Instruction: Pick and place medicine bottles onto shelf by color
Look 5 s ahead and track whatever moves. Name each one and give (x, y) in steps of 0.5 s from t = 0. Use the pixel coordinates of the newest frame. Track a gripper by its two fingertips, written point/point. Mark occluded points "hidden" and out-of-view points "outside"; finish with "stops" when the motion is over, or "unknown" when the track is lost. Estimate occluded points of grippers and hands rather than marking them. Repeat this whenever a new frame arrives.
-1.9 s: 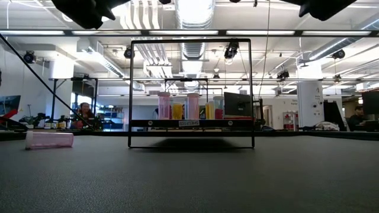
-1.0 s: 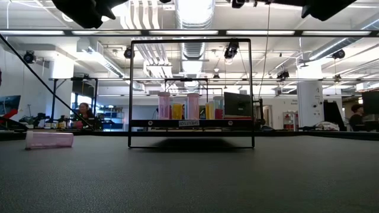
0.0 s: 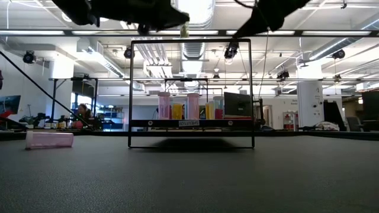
small green medicine bottle: (184, 25) (178, 53) (173, 81) (169, 103) (171, 106) (173, 108) stops
left gripper: (189, 18)/(187, 21) (183, 46)/(180, 48) (176, 75)/(173, 76) (170, 98)/(168, 99) (173, 100)/(170, 101) (175, 103)/(172, 104) (176, 104)/(173, 104) (181, 104)/(176, 104) (182, 105)/(175, 105) (175, 100)/(169, 101) (169, 94)/(162, 97)
right gripper: (232, 37)/(235, 38) (233, 43)/(236, 45) (235, 50)/(237, 52) (236, 56)/(238, 57) stops

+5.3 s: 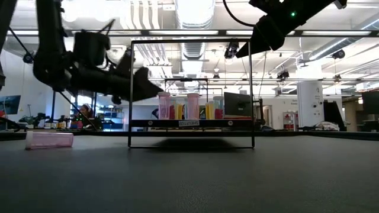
pink medicine bottle: (50, 140) (50, 140) (50, 140) (50, 140) (50, 140) (50, 140) (44, 120) (39, 100) (33, 68) (17, 12) hidden
left gripper: (165, 91)/(159, 94) (160, 65)/(153, 71) (146, 59)/(142, 67) (78, 105)/(79, 106) (37, 126)/(35, 127) (34, 142)/(24, 142) (26, 124)/(23, 119) (18, 106)/(22, 96) (7, 74)/(18, 60) (3, 13)/(13, 1) outside
right gripper: (236, 56)/(238, 57) (236, 56)/(238, 57) (236, 56)/(238, 57) (236, 56)/(238, 57) (236, 56)/(238, 57) (236, 56)/(238, 57) (236, 56)/(238, 57) (236, 56)/(238, 57) (236, 56)/(238, 57) (227, 43)/(233, 49) outside

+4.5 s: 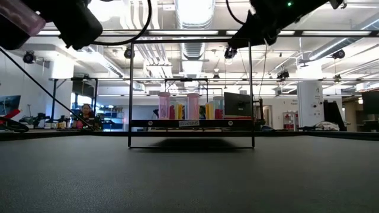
pink medicine bottle: (17, 12) hidden (89, 0) (88, 1) (99, 11) (97, 10) (95, 12) (95, 14) (95, 15) (98, 10) (106, 1)
left gripper: (3, 13)/(13, 1) outside outside outside (83, 6)/(93, 0) (82, 5)/(92, 0) (81, 9)/(89, 0) (81, 13)/(88, 1) (81, 15)/(88, 3) (86, 12)/(95, 2) (97, 5)/(111, 0)
right gripper: (227, 43)/(233, 49) outside outside outside (110, 1)/(115, 0) (105, 2)/(113, 0) (102, 3)/(110, 0) (100, 5)/(108, 1) (99, 7)/(108, 2) (103, 8)/(110, 1) (112, 9)/(118, 1)

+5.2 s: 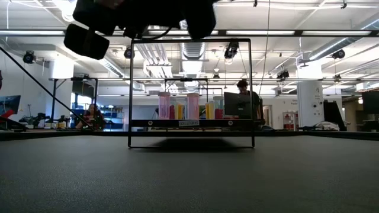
pink medicine bottle: (110, 1) (128, 12) (149, 12) (148, 9) (148, 6) (148, 3) hidden hidden hidden hidden hidden
left gripper: (99, 6)/(115, 0) (114, 11)/(131, 4) (121, 7)/(147, 2) (121, 6)/(147, 2) (121, 4)/(148, 1) (121, 2)/(148, 0) outside outside outside outside outside
right gripper: (115, 10)/(121, 1) (134, 20)/(137, 8) (143, 14)/(151, 7) (149, 14)/(152, 6) (155, 14)/(154, 4) (161, 14)/(155, 2) outside outside outside outside outside

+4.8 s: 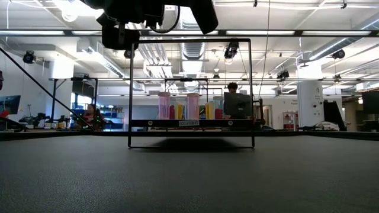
pink medicine bottle: hidden hidden (172, 1) (221, 4) (237, 23) (243, 46) (232, 72) (223, 95) (225, 77) (233, 38) (237, 13)
left gripper: outside outside outside outside outside (153, 22)/(147, 7) (141, 32)/(140, 36) (131, 42)/(135, 53) (139, 43)/(141, 53) (160, 28)/(160, 38) (174, 24)/(175, 36)
right gripper: outside outside (173, 9)/(177, 2) (222, 12)/(220, 7) (238, 35)/(239, 31) (241, 54)/(243, 55) (229, 77)/(232, 79) (220, 101)/(223, 102) (222, 81)/(225, 83) (229, 43)/(232, 46) (233, 11)/(229, 21)

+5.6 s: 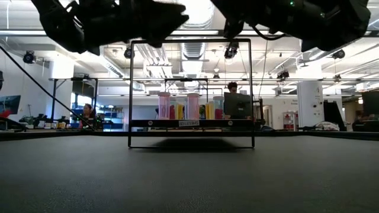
pink medicine bottle: hidden (201, 2) (197, 5) (192, 8) (191, 8) (191, 9) (191, 13) (191, 19) (191, 21) stops
left gripper: (185, 8)/(189, 17) (187, 1)/(190, 4) (186, 1)/(189, 6) (184, 3)/(188, 10) (183, 2)/(187, 10) (183, 2)/(187, 9) (186, 3)/(188, 11) (195, 4)/(194, 14) (196, 6)/(194, 15) (197, 9)/(195, 17) (197, 9)/(195, 16)
right gripper: (212, 0)/(210, 2) (200, 1)/(197, 9) (192, 5)/(192, 14) (186, 8)/(188, 18) (185, 10)/(187, 19) (185, 11)/(187, 19) (188, 16)/(189, 25) (196, 17)/(198, 29) (193, 19)/(198, 31) (191, 21)/(198, 33) (191, 21)/(198, 33)

